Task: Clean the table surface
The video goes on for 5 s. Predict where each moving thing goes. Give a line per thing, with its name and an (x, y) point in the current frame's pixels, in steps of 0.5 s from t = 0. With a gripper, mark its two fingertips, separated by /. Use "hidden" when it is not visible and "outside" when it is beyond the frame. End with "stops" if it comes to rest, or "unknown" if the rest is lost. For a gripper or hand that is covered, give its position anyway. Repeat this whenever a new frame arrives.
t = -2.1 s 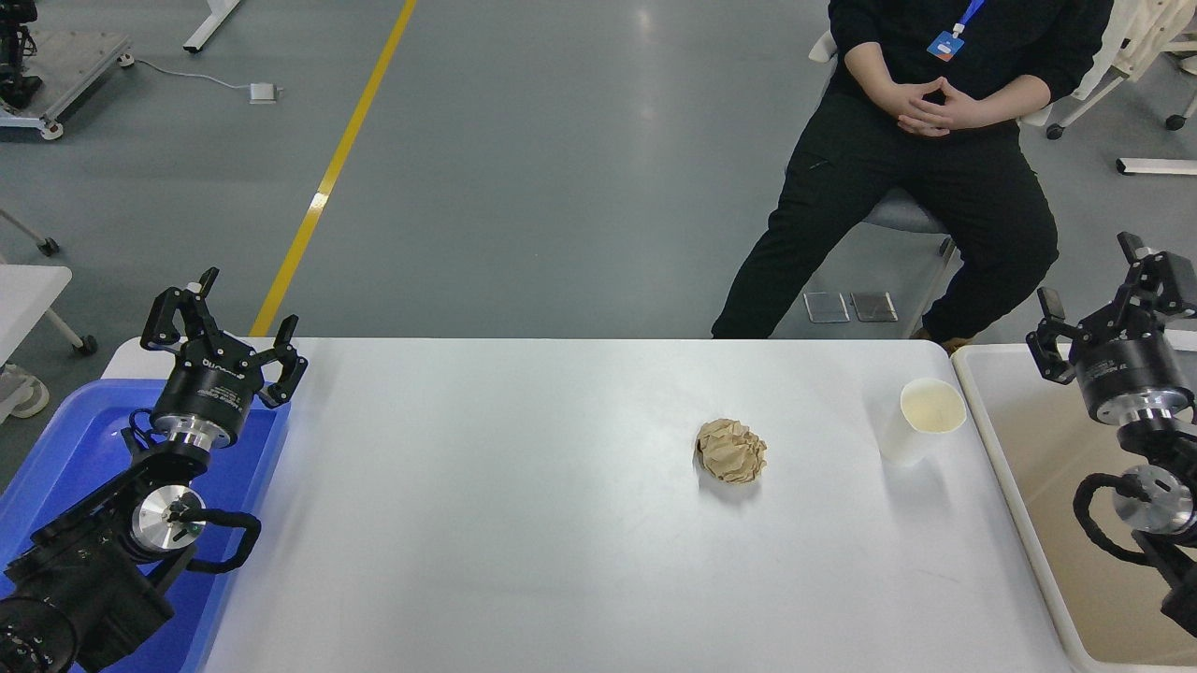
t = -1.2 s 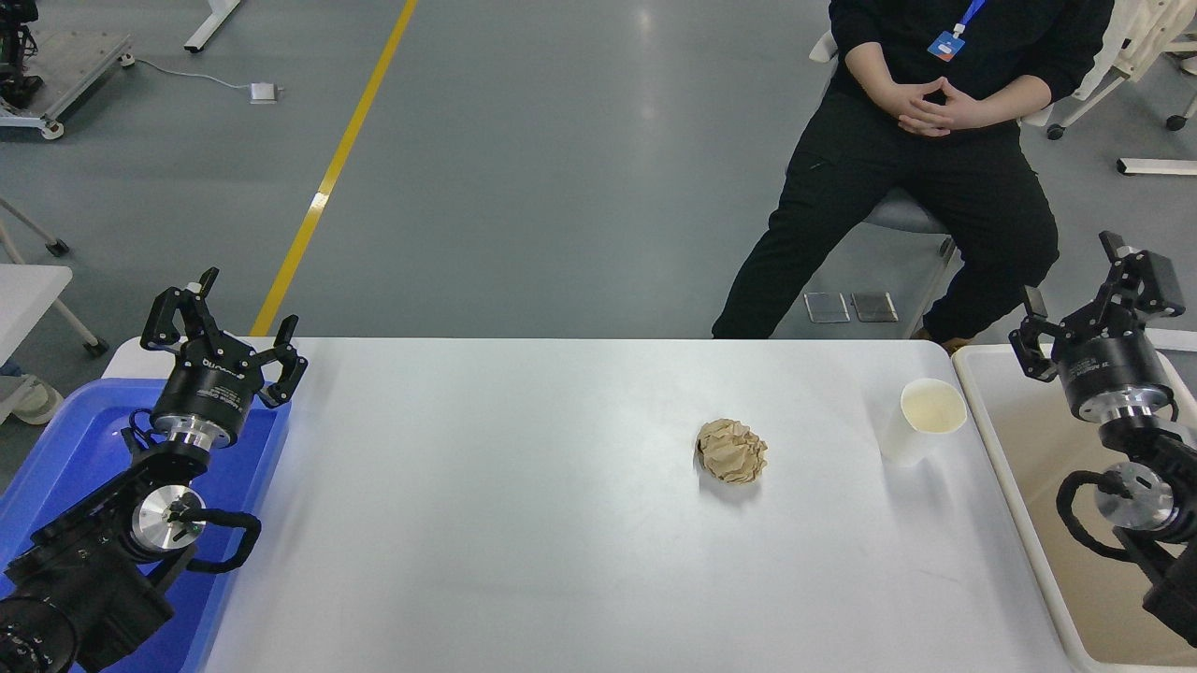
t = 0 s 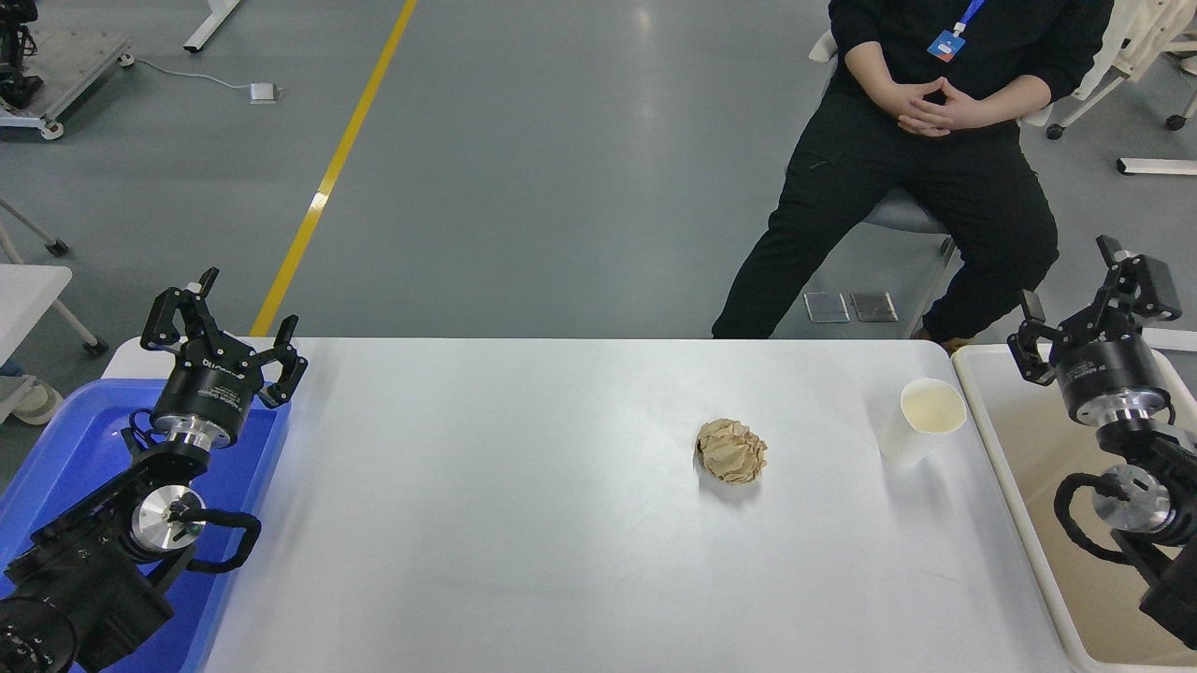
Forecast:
robot's right gripper: (1109, 234)/(1034, 284) (1108, 226)/(1043, 282) (1025, 223)/(1025, 282) (1007, 271)/(1058, 296) (967, 320)/(1029, 314) (922, 388)/(977, 365) (907, 419)/(953, 396) (909, 417)/(934, 405) (921, 409)/(921, 409) (922, 416)/(922, 416) (914, 402)/(914, 402)

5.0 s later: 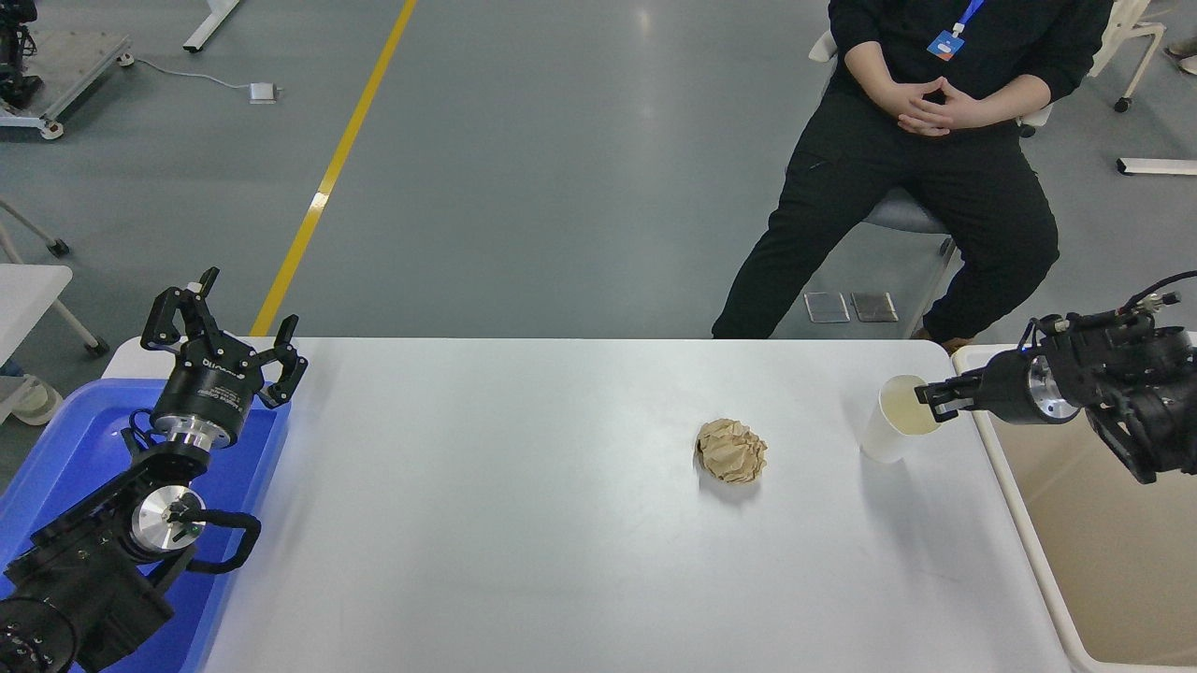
white paper cup: (900, 417) (939, 354) (995, 271) (1080, 274) (1169, 342) hidden hidden (1151, 483) (1124, 495) (1100, 498) (1085, 501)
robot's right gripper: (914, 401)/(914, 401) (954, 342)/(954, 342) (1018, 253)/(1018, 253) (1094, 246)/(1094, 246) outside outside outside (1183, 484)/(1183, 484) (1159, 494)/(1159, 494) (1135, 493)/(1135, 493) (1119, 465)/(1162, 484)

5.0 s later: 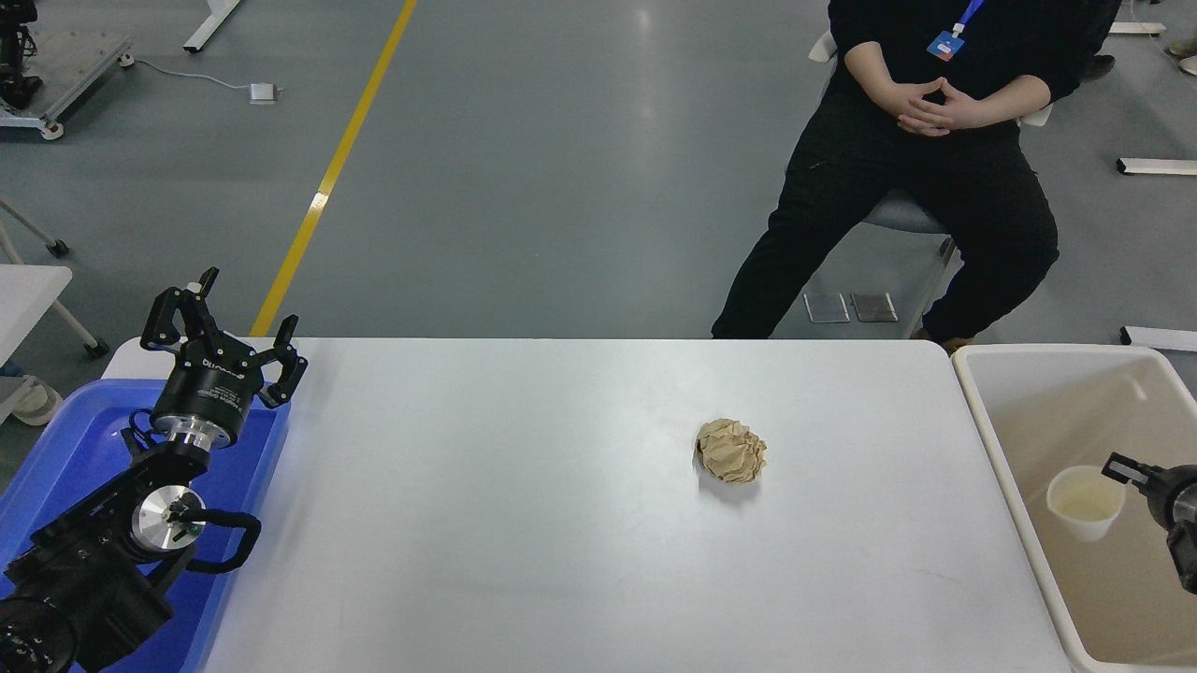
robot's right gripper: (1119, 464)/(1162, 483) (1111, 429)/(1194, 463) (1128, 320)/(1175, 379) (1139, 140)/(1119, 218) (1061, 20)/(1001, 106) (990, 143)/(930, 206) (959, 216)/(905, 272) (965, 228)/(911, 283) (1014, 217)/(957, 272) (912, 221)/(906, 283) (911, 224)/(958, 261)

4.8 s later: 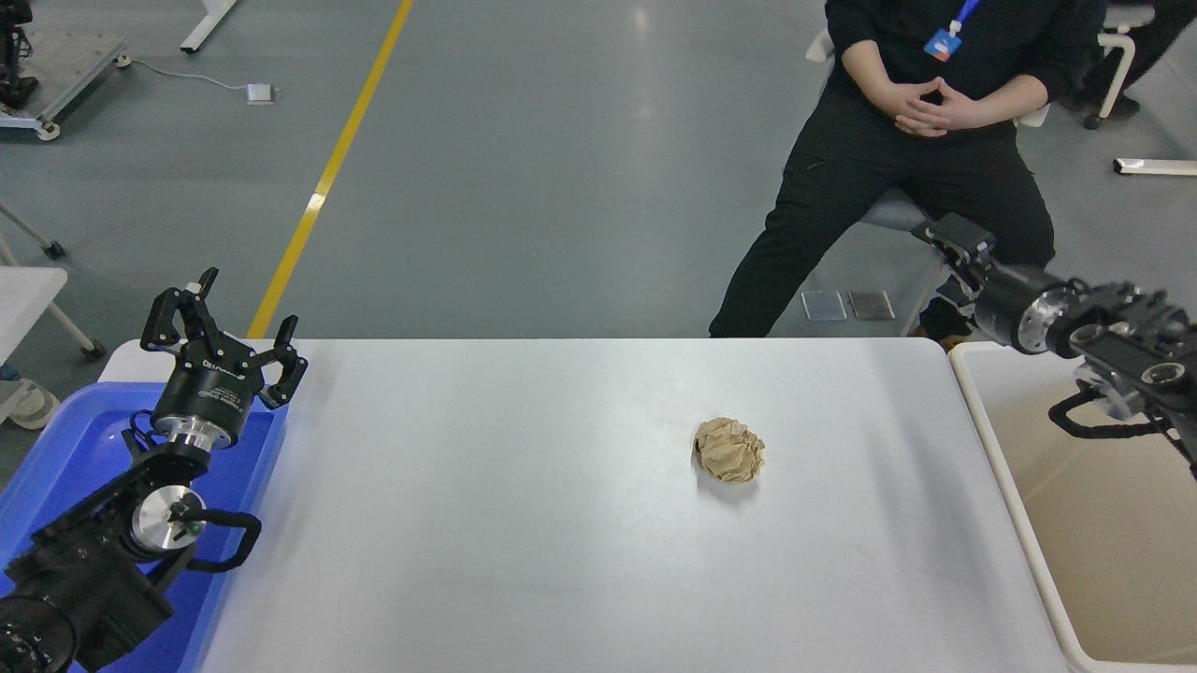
crumpled brown paper ball: (731, 451) (731, 451) (731, 451) (731, 451) (731, 451) (731, 450) (729, 449) (729, 449) (724, 447) (713, 445) (722, 398)
robot's right gripper: (915, 224)/(943, 277) (861, 228)/(925, 233) (720, 299)/(775, 264) (684, 423)/(727, 376) (692, 465)/(733, 419) (699, 466)/(741, 422) (708, 467)/(751, 423) (713, 474)/(754, 433) (729, 472)/(729, 472) (721, 480)/(721, 480) (716, 434)/(716, 434)

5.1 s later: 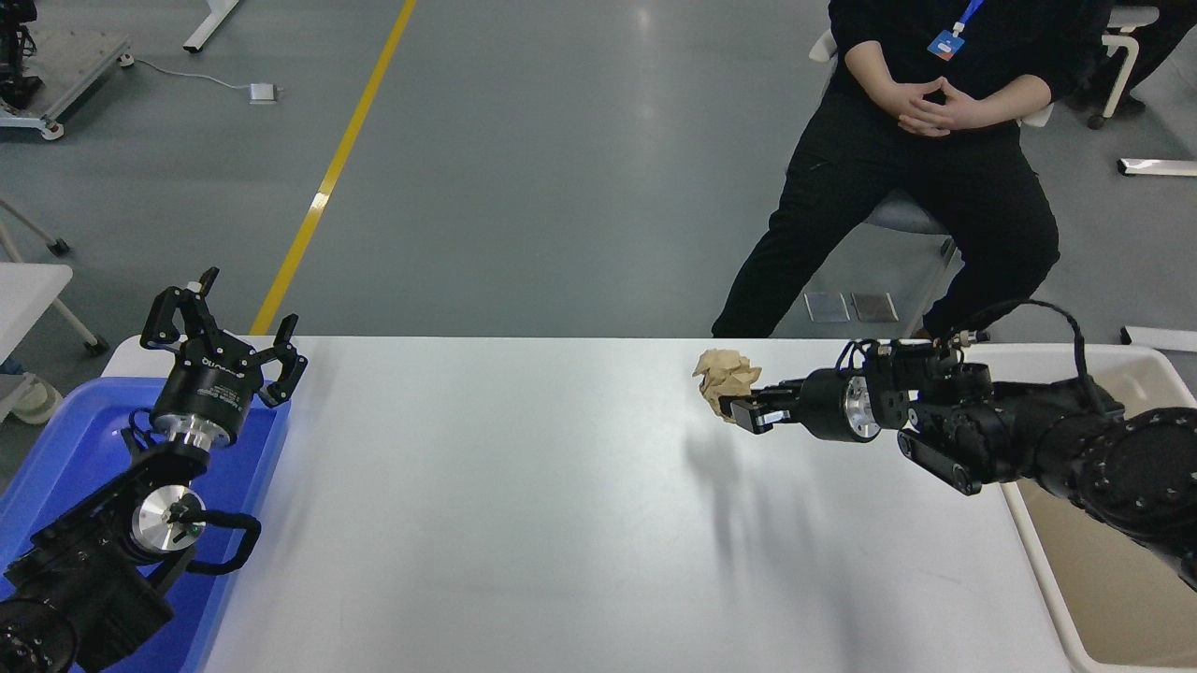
crumpled brown paper ball: (726, 383) (776, 299) (843, 200) (1053, 186) (1154, 221) hidden hidden (1178, 493) (1139, 513) (1132, 514) (1081, 538)
robot's right gripper: (723, 413)/(723, 413) (779, 309)/(779, 309) (850, 206)/(850, 206) (1044, 205)/(1044, 205) outside outside outside (1157, 500)/(1157, 500) (1111, 514)/(1111, 514) (1106, 514)/(1106, 514) (1095, 475)/(1157, 533)

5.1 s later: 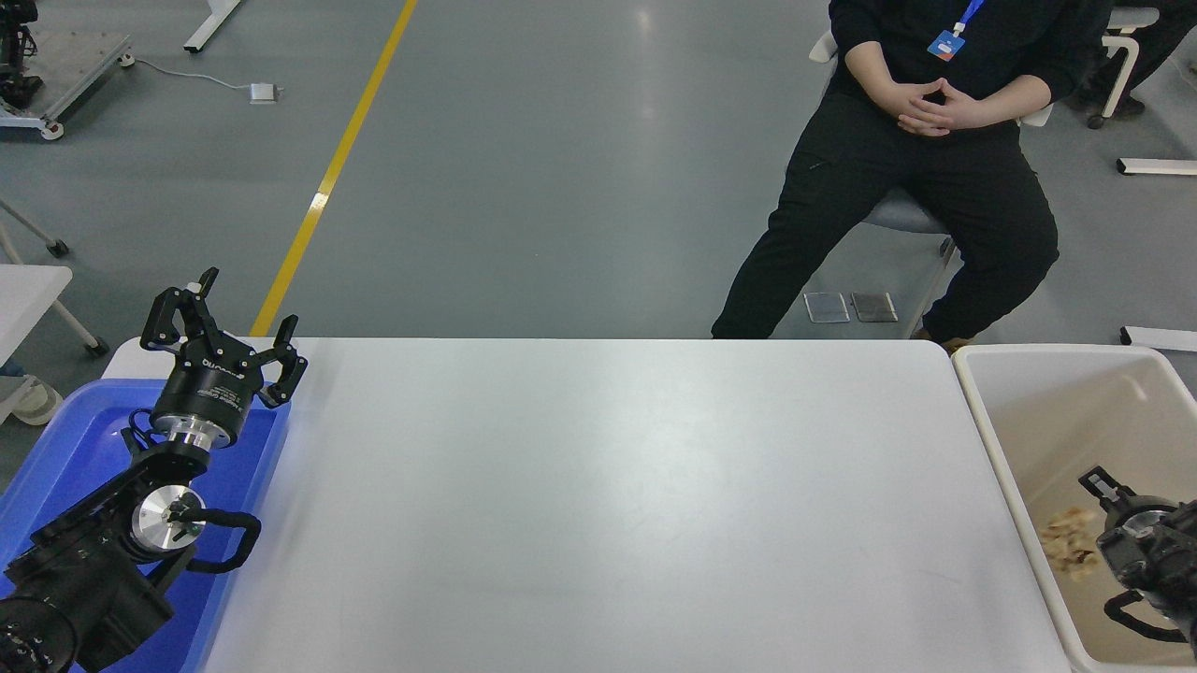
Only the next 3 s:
robot's right gripper: (1095, 473)/(1157, 531) (1124, 411)/(1174, 475) (1130, 215)/(1116, 290) (1074, 86)/(1033, 167) (1019, 69)/(971, 148) (998, 147)/(946, 210) (962, 214)/(914, 269)

